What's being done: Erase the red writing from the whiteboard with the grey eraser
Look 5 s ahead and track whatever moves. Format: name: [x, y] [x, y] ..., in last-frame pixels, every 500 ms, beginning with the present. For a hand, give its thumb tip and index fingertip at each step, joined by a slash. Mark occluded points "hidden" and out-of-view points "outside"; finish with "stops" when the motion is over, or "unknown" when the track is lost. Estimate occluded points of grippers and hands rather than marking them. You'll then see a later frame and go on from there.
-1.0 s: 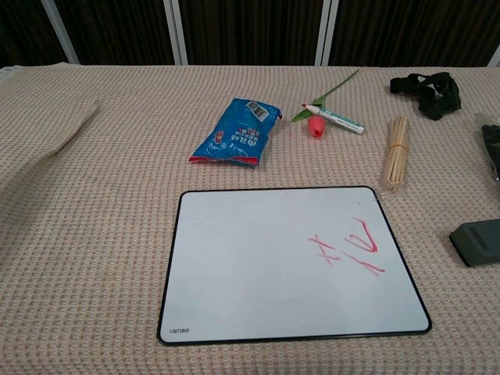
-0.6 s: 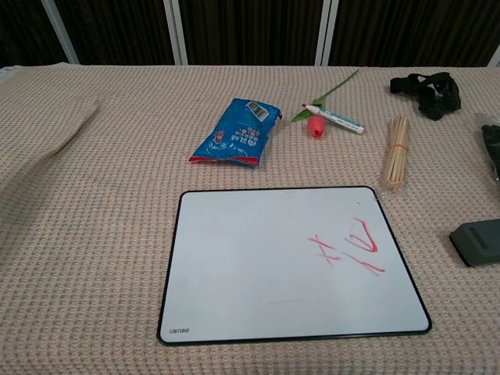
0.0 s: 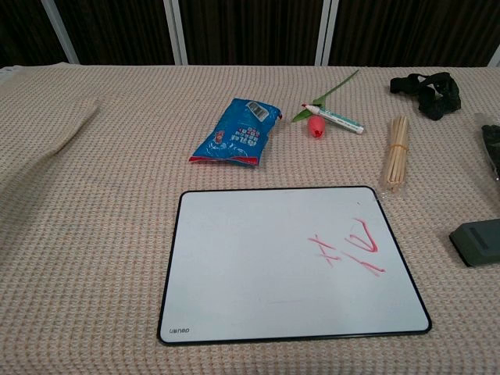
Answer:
grey eraser: [493, 241] [493, 241] [493, 241] [493, 241] [493, 241] [493, 241] [475, 213] [401, 201] [343, 201] [320, 217] [342, 242]
right robot hand: outside outside outside [498, 258]/[484, 205] [498, 259]/[485, 213] [498, 260]/[487, 224] [494, 230]/[466, 197] [413, 213]/[387, 184] [351, 212]/[332, 184] [327, 229]/[310, 200] [350, 255]/[330, 224]

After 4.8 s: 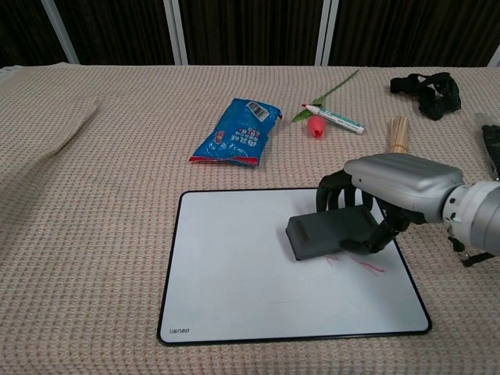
grey eraser: [333, 232] [355, 257] [362, 252] [351, 212] [349, 213] [340, 242] [390, 240] [437, 230] [464, 225] stops
right robot hand: [341, 244]/[322, 214] [365, 271]/[341, 238] [371, 267]/[348, 234] [357, 225]/[341, 196] [354, 226]/[339, 197] [343, 260]/[326, 224] [394, 259]/[375, 221] [444, 248]/[422, 213] [481, 241]/[448, 186] [496, 241]/[447, 152] outside

